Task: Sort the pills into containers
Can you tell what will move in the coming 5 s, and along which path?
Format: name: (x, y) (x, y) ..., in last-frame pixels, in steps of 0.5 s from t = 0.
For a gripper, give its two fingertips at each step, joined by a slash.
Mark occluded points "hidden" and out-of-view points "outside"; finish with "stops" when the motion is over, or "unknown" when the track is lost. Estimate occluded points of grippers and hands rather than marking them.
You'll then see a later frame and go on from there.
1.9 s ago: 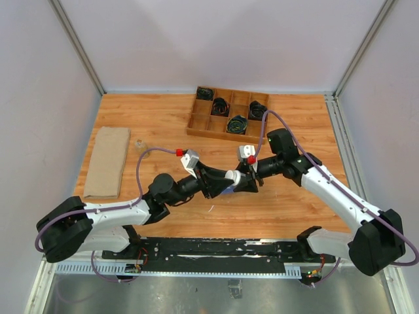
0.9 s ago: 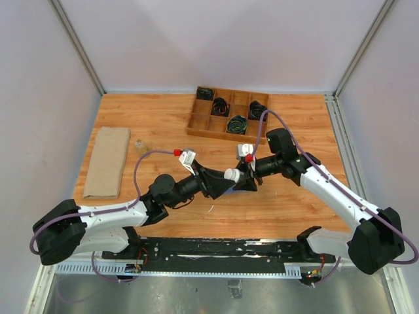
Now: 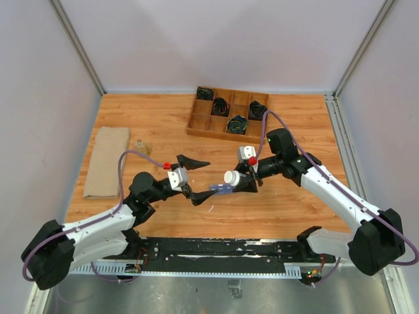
white bottle cap: (228, 177) (228, 178) (228, 178) (228, 178) (228, 178) (228, 177) (227, 178) (230, 175) (231, 173) (233, 169) (234, 170)
robot's left gripper: (211, 165)/(219, 190) (224, 167)/(227, 190) (228, 168)/(230, 187) (229, 168)/(230, 185) (230, 169)/(231, 184) (230, 173)/(232, 184) (228, 175)/(232, 182) (229, 173)/(233, 175) (228, 172)/(232, 169) (228, 170)/(232, 165) (230, 170)/(235, 165)
robot's right gripper: (233, 189)/(230, 176) (233, 190)/(230, 176) (233, 190)/(230, 177) (233, 190)/(230, 177) (233, 190)/(230, 177) (233, 190)/(230, 177) (232, 191)/(230, 178) (233, 189)/(232, 176) (234, 186)/(233, 173) (233, 182)/(233, 169) (235, 181)/(235, 168)

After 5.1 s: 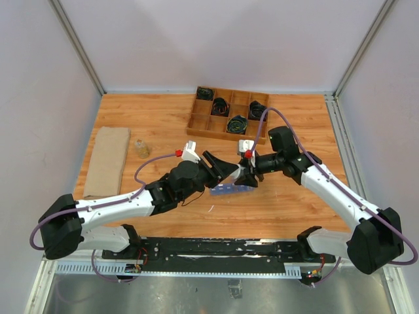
white bottle cap: (234, 171) (233, 171) (229, 171) (229, 174) (228, 175) (228, 175) (228, 175) (228, 176) (225, 175) (203, 158) hidden
robot's left gripper: (230, 171)/(237, 165) (229, 175)/(238, 167) (220, 183)/(232, 185) (206, 168)/(215, 193) (222, 161)/(226, 187) (228, 163)/(230, 183) (230, 167)/(231, 183) (229, 171)/(230, 181) (228, 171)/(230, 179) (195, 163)/(201, 162) (170, 171)/(177, 166)

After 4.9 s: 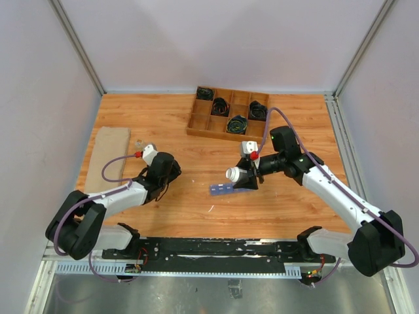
white pill bottle: (237, 175) (249, 161) (282, 118) (272, 139) (256, 167) (247, 182) stops
robot's left gripper: (171, 171)/(178, 166) (165, 173)/(179, 162) (182, 170)/(195, 169) (190, 170)/(202, 175) (183, 171)/(197, 177) (178, 170)/(193, 176) stops
robot's right gripper: (233, 185)/(232, 172) (240, 178)/(239, 165) (266, 106)/(271, 92) (255, 150)/(257, 134) (247, 183)/(245, 169) (245, 191)/(243, 179) (248, 192)/(245, 181) stops

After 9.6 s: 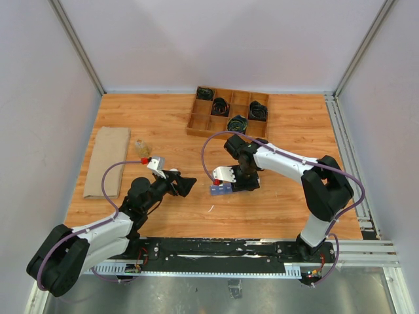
white pill bottle: (241, 183) (240, 183) (238, 179) (236, 160) (248, 151) (251, 151) (252, 150) (252, 150) (251, 150) (251, 150) (249, 159)
robot's left gripper: (180, 172)/(195, 178) (180, 172)/(195, 177) (179, 169)/(194, 175) (172, 167)/(189, 168) (167, 167)/(187, 166) (163, 170)/(181, 169) (167, 170)/(179, 170) (168, 172)/(179, 171) (168, 172)/(179, 172) (169, 172)/(178, 171) (178, 172)/(187, 172)
robot's right gripper: (251, 190)/(247, 178) (248, 190)/(245, 179) (245, 190)/(243, 178) (223, 173)/(223, 158) (238, 158)/(241, 144) (239, 158)/(242, 145) (239, 157)/(243, 144) (239, 157)/(242, 145) (239, 157)/(242, 145) (239, 157)/(242, 145) (238, 168)/(239, 154)

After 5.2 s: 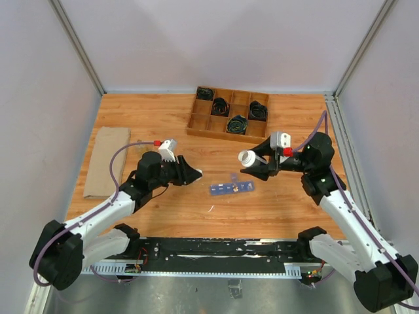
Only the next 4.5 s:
white pill bottle: (251, 160) (245, 169) (240, 175) stops
white bottle cap: (199, 173) (208, 170) (216, 169) (223, 171) (224, 172) (225, 173) (227, 173) stops
robot's left gripper: (195, 173)/(201, 173) (211, 170)/(213, 173) (215, 167)/(217, 170) (221, 169)/(224, 172) (223, 170)/(226, 172) (224, 171)/(227, 174) (226, 171)/(229, 174) (226, 172)/(230, 174) (225, 171)/(230, 173) (229, 170)/(233, 174)
robot's right gripper: (241, 169)/(242, 153) (239, 179)/(240, 164) (233, 183)/(234, 169) (230, 185)/(231, 171) stops

